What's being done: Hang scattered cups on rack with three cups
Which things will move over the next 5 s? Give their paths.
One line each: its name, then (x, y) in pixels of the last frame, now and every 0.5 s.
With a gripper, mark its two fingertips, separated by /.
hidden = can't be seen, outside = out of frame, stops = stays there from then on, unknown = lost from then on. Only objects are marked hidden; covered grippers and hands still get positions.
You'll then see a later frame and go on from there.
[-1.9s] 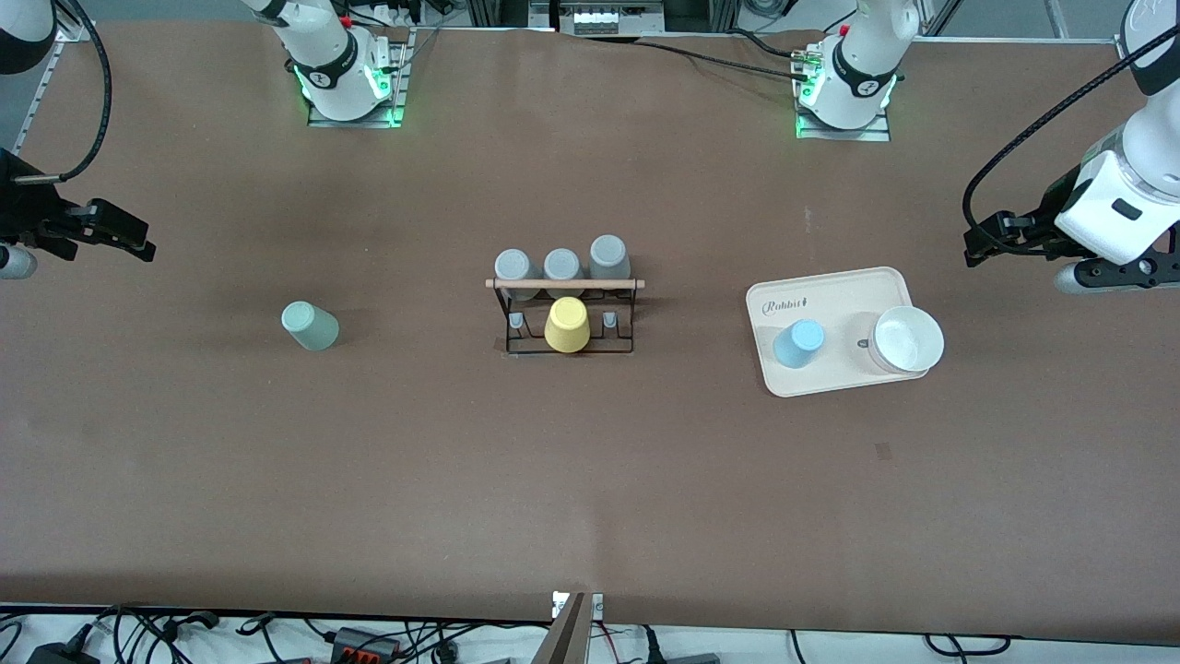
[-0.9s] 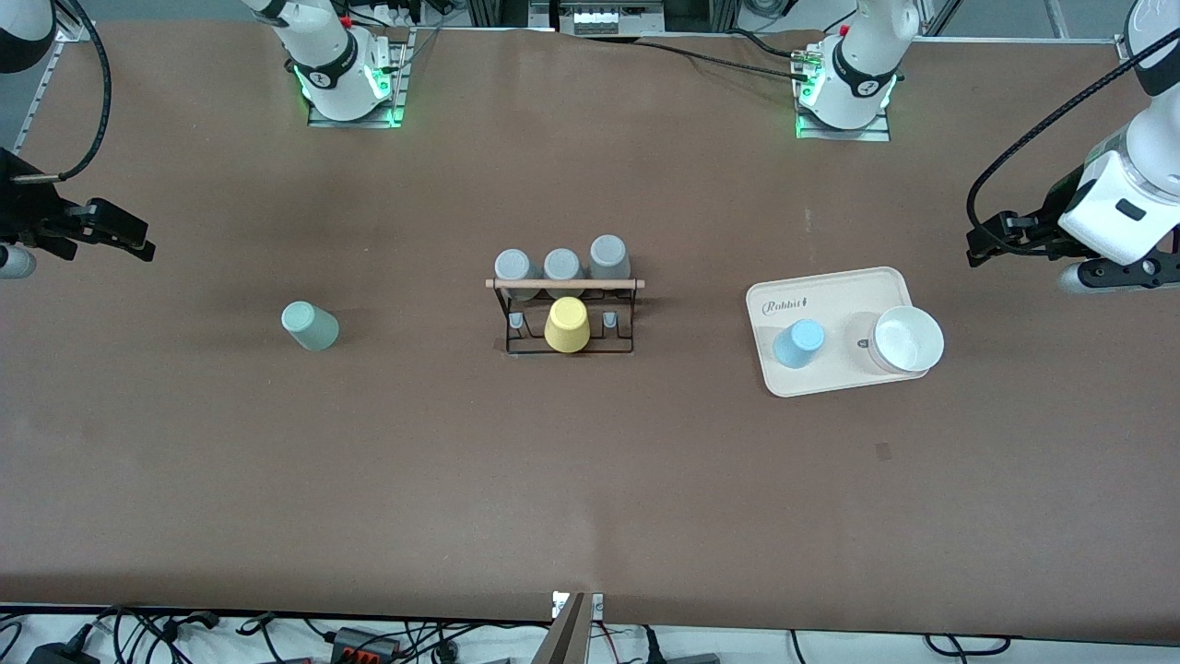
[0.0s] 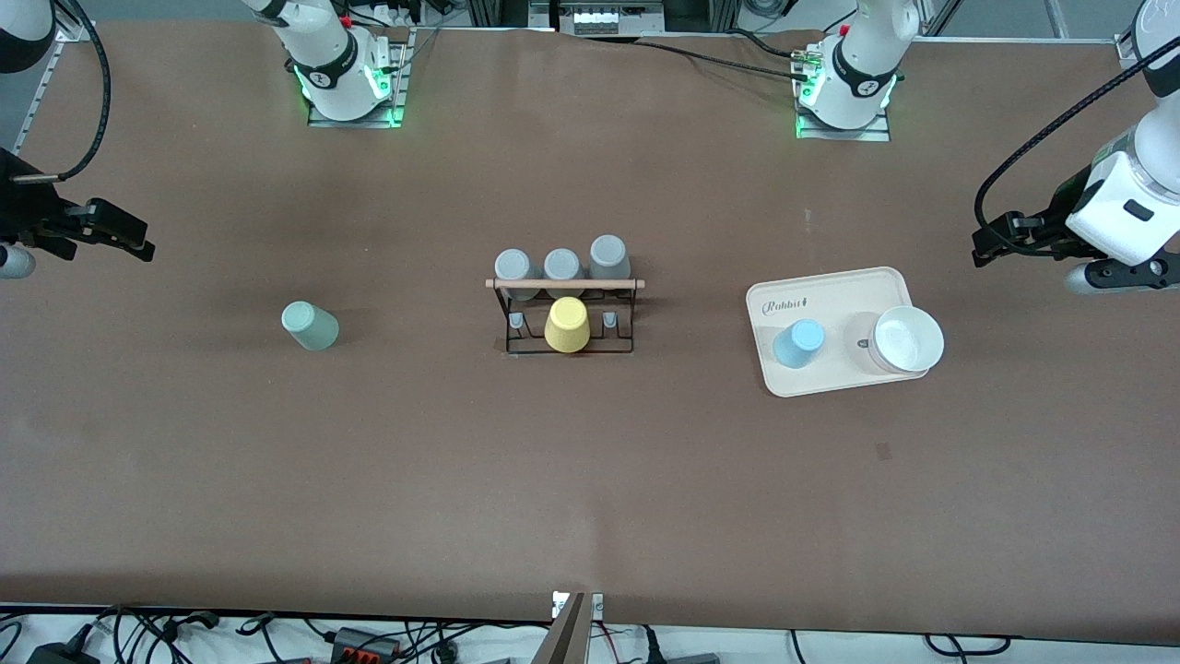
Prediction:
robot's left gripper: (978, 260)/(1050, 254) (977, 257)/(1049, 251) (978, 256)/(1050, 250) (979, 256)/(1050, 250) (979, 256)/(1050, 249) (979, 256)/(1050, 249) (977, 255)/(1049, 251) (971, 257)/(1041, 255) (910, 316)/(974, 318) (818, 340)/(873, 347) (787, 338)/(836, 346)
robot's right gripper: (76, 253)/(148, 255) (76, 253)/(148, 255) (77, 253)/(148, 255) (78, 254)/(150, 255) (79, 254)/(151, 255) (85, 257)/(156, 259) (84, 257)/(154, 259) (82, 257)/(153, 259) (87, 260)/(156, 262) (106, 272)/(173, 274) (101, 271)/(168, 273)

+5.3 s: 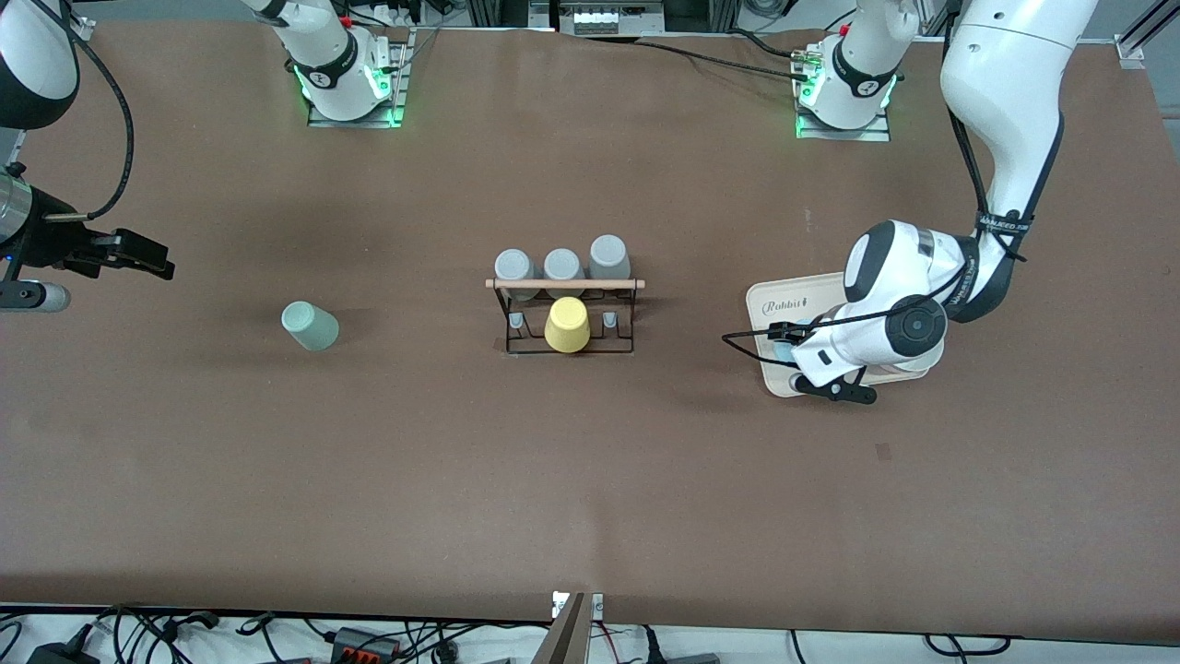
light blue cup: (798, 343) (795, 343) hidden (649, 320) (601, 307) (608, 315) (607, 321) stops
robot's left gripper: (778, 337)/(826, 345) (780, 341)/(812, 347) (735, 338)/(772, 344) (633, 318)/(670, 311) (589, 311)/(624, 302) (598, 318)/(633, 310) (604, 329)/(642, 320) (702, 368)/(759, 349) (877, 295)/(941, 280) (868, 249)/(936, 239) (895, 251)/(963, 243)
robot's right gripper: (100, 271)/(168, 273) (100, 271)/(168, 272) (101, 271)/(168, 273) (103, 271)/(171, 273) (115, 275)/(181, 275) (125, 277)/(191, 277) (129, 278)/(194, 277) (160, 286)/(223, 285) (215, 301)/(271, 298) (261, 311)/(311, 309) (274, 321)/(322, 321)

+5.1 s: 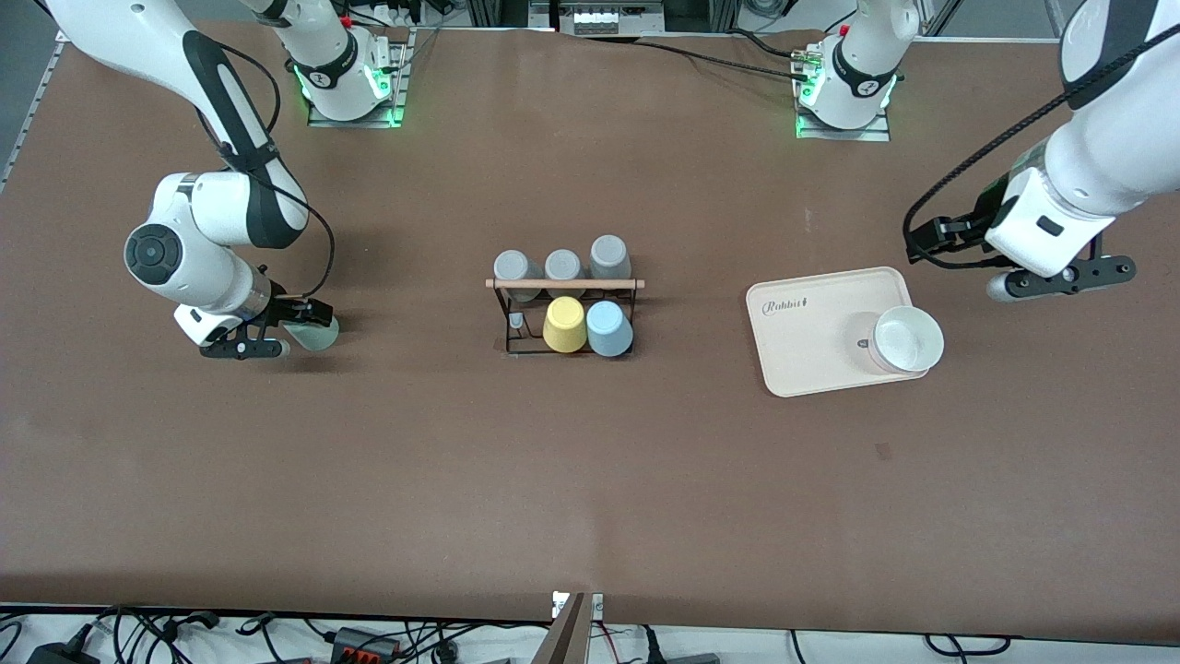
mint green cup: (310, 326) (310, 327) (314, 336) (413, 339) (481, 331) (516, 326) stops
robot's left gripper: (912, 256)/(980, 246) (884, 251)/(951, 241) stops
robot's right gripper: (276, 322)/(324, 322) (286, 323)/(319, 323) (281, 333)/(318, 330) (387, 331)/(428, 328) (462, 321)/(502, 323) (490, 312)/(529, 315) (494, 316)/(531, 319) (494, 323)/(542, 330) (439, 339)/(497, 353) (278, 358)/(341, 372) (105, 349)/(175, 355)

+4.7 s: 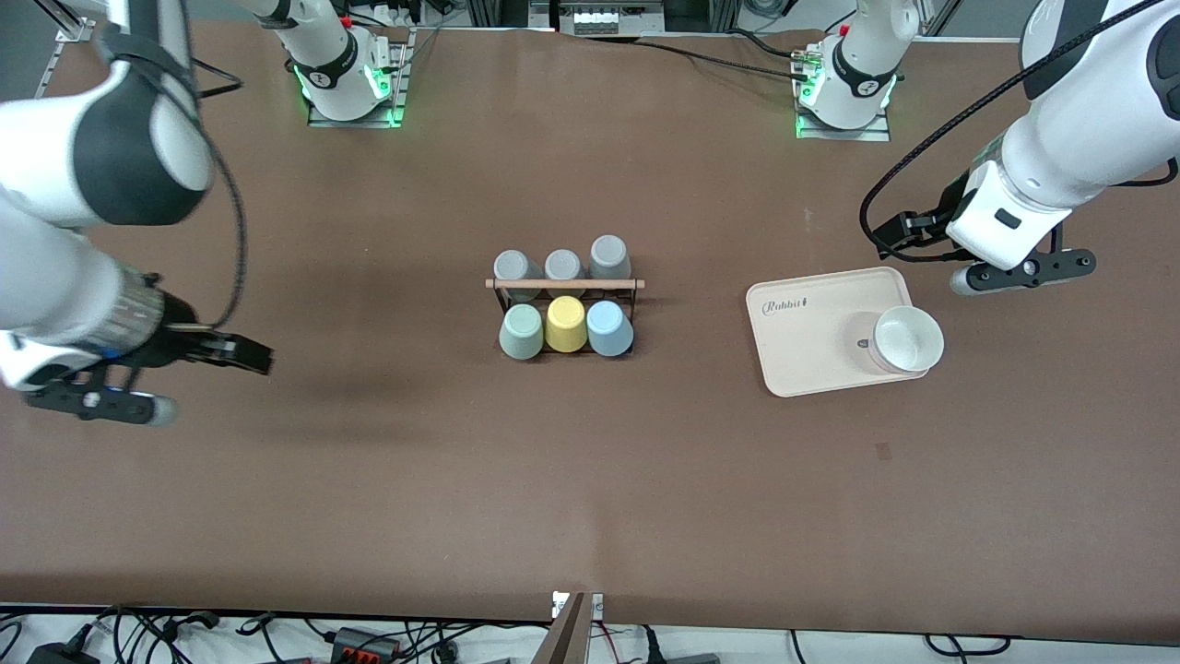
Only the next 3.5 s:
robot's left gripper: (883, 252)/(950, 242) (884, 252)/(951, 242) (884, 252)/(951, 242) (884, 252)/(951, 242) (880, 255)/(948, 245) (880, 246)/(950, 243) (896, 249)/(967, 248) (917, 255)/(989, 252)
robot's right gripper: (200, 355)/(266, 367) (54, 331)/(127, 337) (42, 316)/(120, 319) (53, 306)/(130, 307) (89, 253)/(160, 253) (87, 247)/(159, 247) stops

